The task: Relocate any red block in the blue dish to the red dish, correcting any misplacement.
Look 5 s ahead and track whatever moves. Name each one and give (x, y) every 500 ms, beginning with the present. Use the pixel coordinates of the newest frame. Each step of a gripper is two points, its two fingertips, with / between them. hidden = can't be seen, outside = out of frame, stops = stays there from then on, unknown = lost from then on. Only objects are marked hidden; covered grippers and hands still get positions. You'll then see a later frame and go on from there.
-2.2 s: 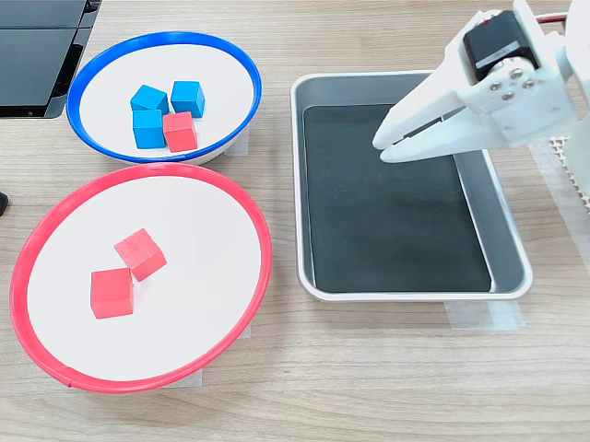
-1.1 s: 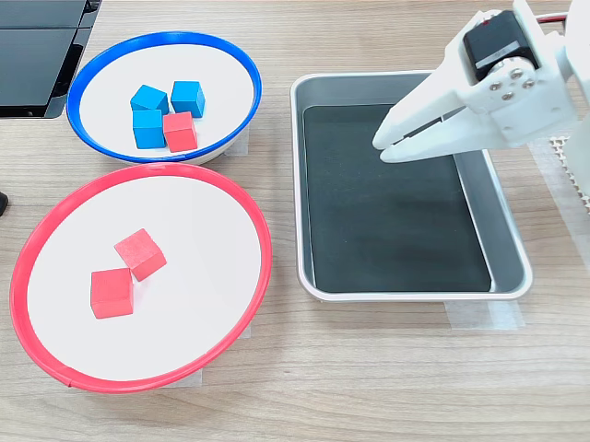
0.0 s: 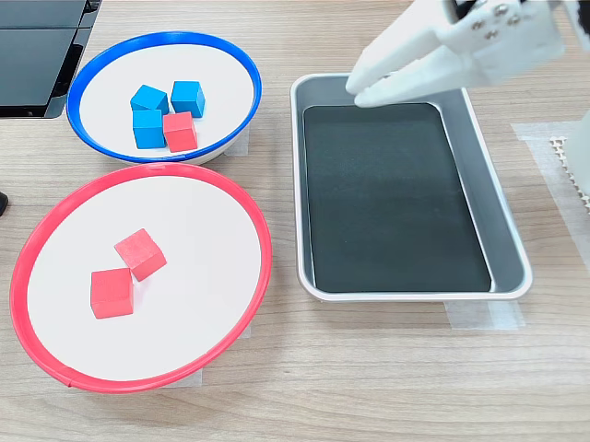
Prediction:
red cube: (180, 132) (180, 132) (180, 132) (180, 132) (180, 132) (180, 131) (180, 130) (180, 126) (180, 121) (179, 117) (175, 100)
gripper: (357, 95)/(357, 95) (202, 40)/(201, 40) (174, 75)/(174, 75) (179, 97)/(177, 106) (188, 110)/(185, 128) (184, 121)/(180, 142) (183, 113)/(179, 134) (183, 120)/(179, 140) (182, 120)/(178, 138) (184, 119)/(184, 120) (176, 93)/(176, 94)

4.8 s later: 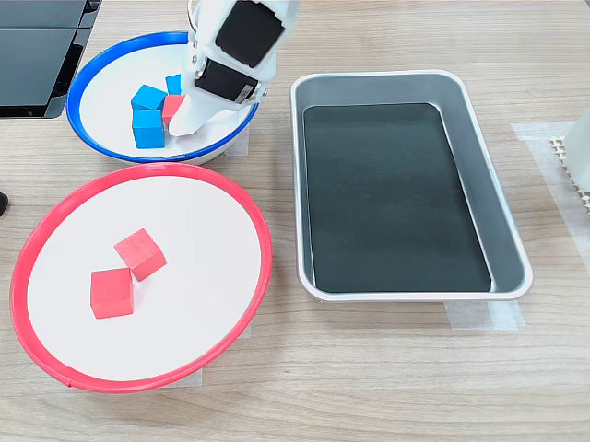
red cube: (179, 114) (170, 79) (156, 166) (173, 251) (182, 281) (172, 297) stops
gripper: (184, 114)/(184, 115) (173, 80)/(173, 81) (155, 163)/(154, 164) (185, 249)/(184, 251) (197, 277)/(195, 279) (180, 291)/(169, 306) (169, 282)/(152, 302) (128, 188)/(115, 195) (206, 1)/(205, 1) (314, 32)/(313, 31) (343, 94)/(342, 94)

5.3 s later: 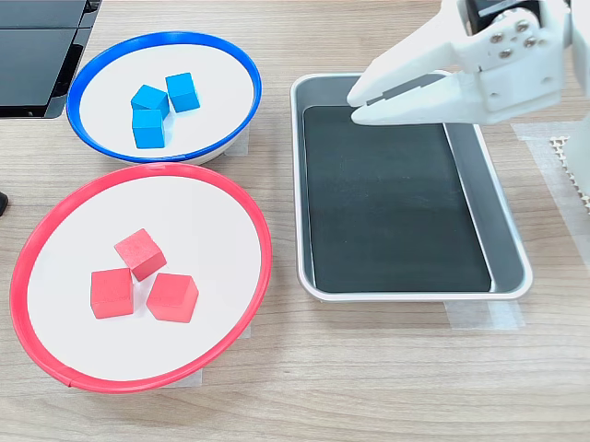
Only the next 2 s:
gripper: (352, 110)/(352, 110) (361, 129)/(361, 129) (374, 146)/(374, 146) (381, 154)/(380, 154) (381, 155)/(381, 155)

